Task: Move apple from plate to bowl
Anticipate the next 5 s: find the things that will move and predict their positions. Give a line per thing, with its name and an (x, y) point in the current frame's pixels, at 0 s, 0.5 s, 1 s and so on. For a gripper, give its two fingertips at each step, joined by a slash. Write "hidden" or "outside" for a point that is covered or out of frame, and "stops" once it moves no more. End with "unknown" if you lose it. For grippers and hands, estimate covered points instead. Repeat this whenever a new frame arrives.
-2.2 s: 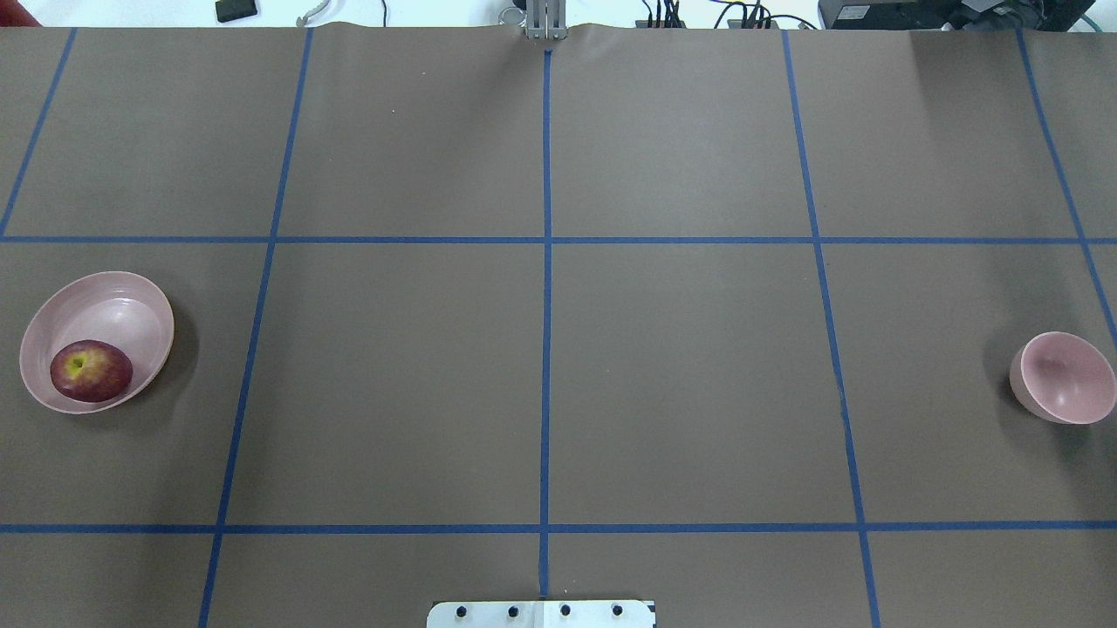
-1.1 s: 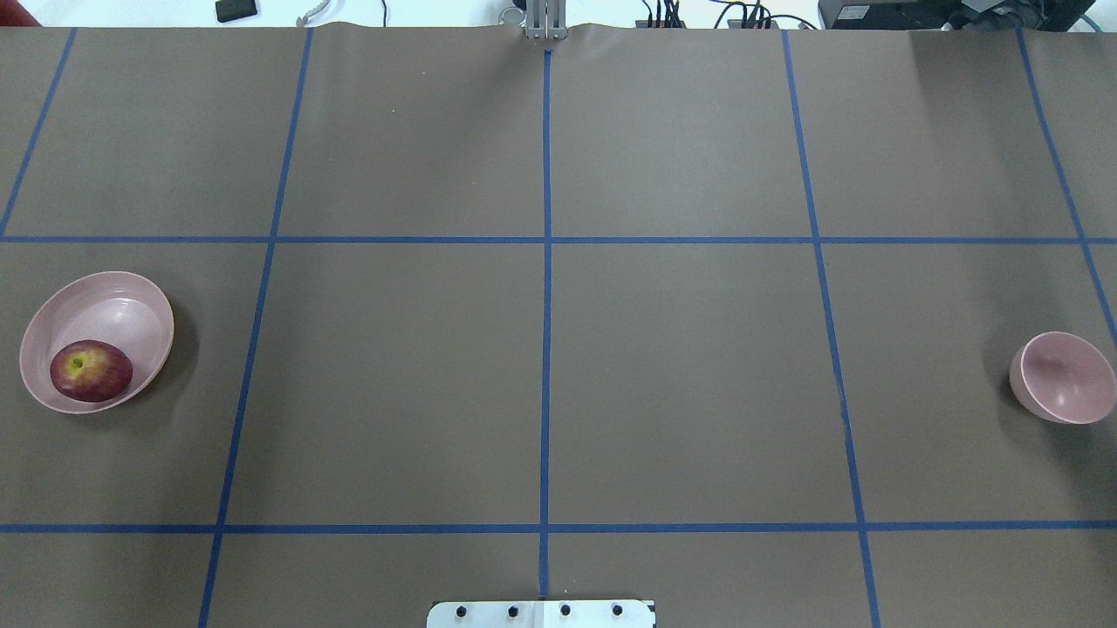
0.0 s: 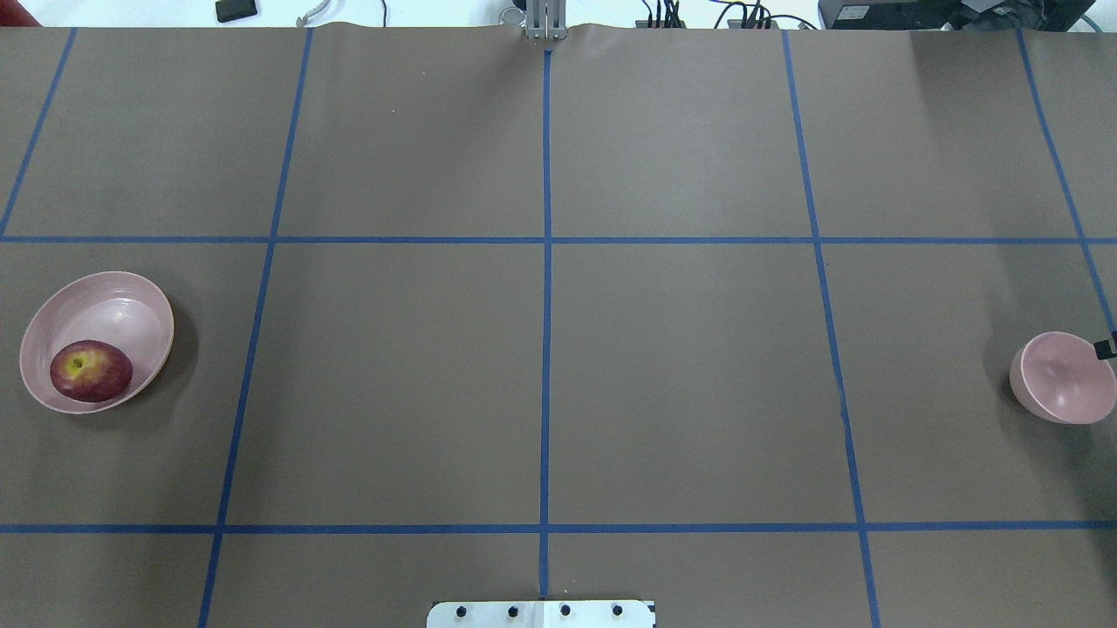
small pink bowl: (1063, 379) (1062, 379) (1055, 375) (988, 330) (850, 260) (676, 265) (574, 307) (542, 324) stops
robot's right gripper: (1098, 350)/outside (1082, 373)/outside (1079, 368)/(1085, 367) (1022, 327)/(1024, 327) (874, 262)/(876, 262) (710, 270)/(713, 271) (617, 316)/(620, 316) (587, 335)/(590, 336) (577, 336)/(585, 338) (564, 297)/(614, 309) (682, 194)/(752, 204)

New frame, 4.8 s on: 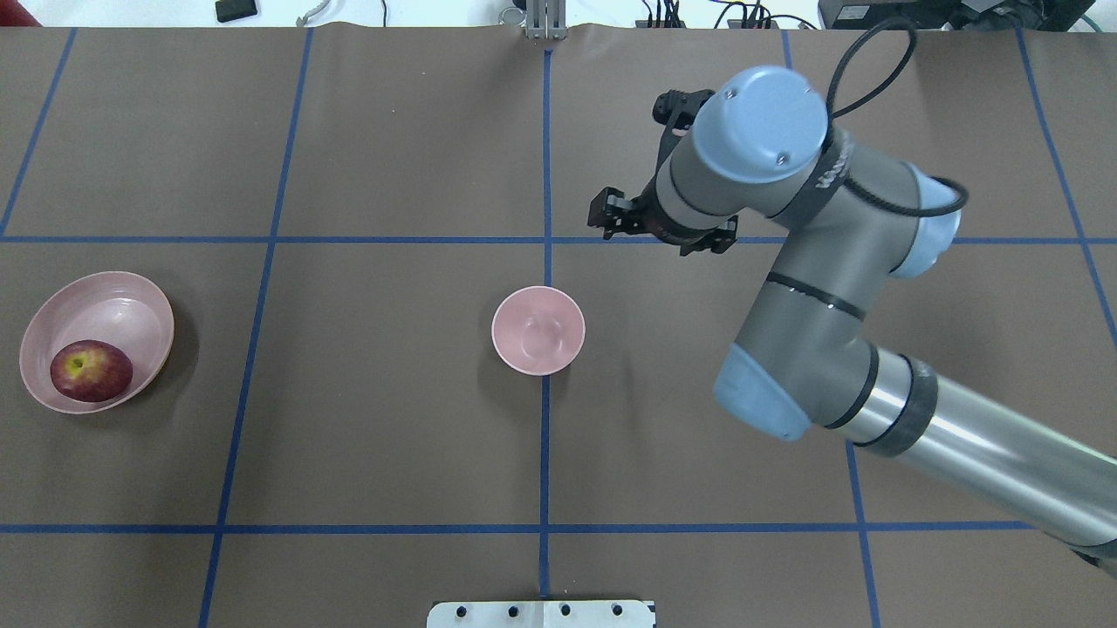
robot's left gripper: outside outside outside outside/(6, 275) (19, 328)/(84, 342) (42, 352)/(106, 369) (56, 355)/(118, 371) (72, 351)/(132, 366) (74, 355)/(134, 371) (77, 361)/(128, 374) (85, 346)/(140, 357)
robot's right gripper: (611, 235)/(679, 250) (805, 159)/(874, 160) (1077, 175)/outside outside outside stops

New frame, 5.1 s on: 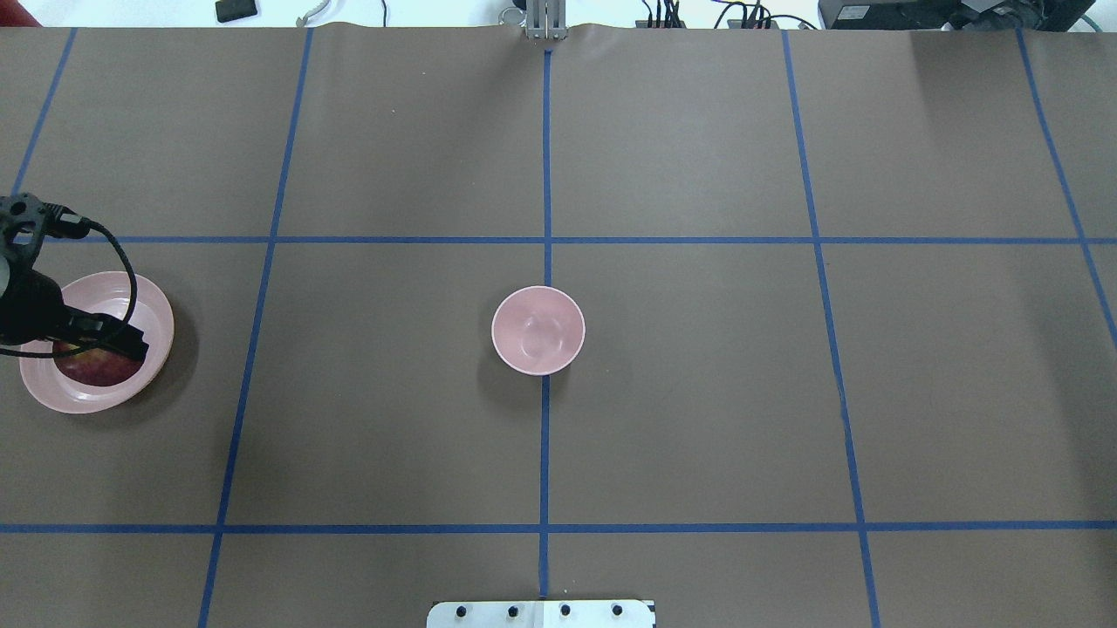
red apple: (98, 356) (257, 304) (466, 315) (528, 328) (540, 341) stops
robot's left gripper: (91, 338)/(148, 349) (232, 291)/(303, 297) (446, 306)/(510, 303) (502, 323)/(558, 319) (517, 338)/(573, 336) (514, 330)/(580, 328) (470, 296)/(541, 298) (296, 249)/(370, 266) (49, 218)/(126, 240) outside outside

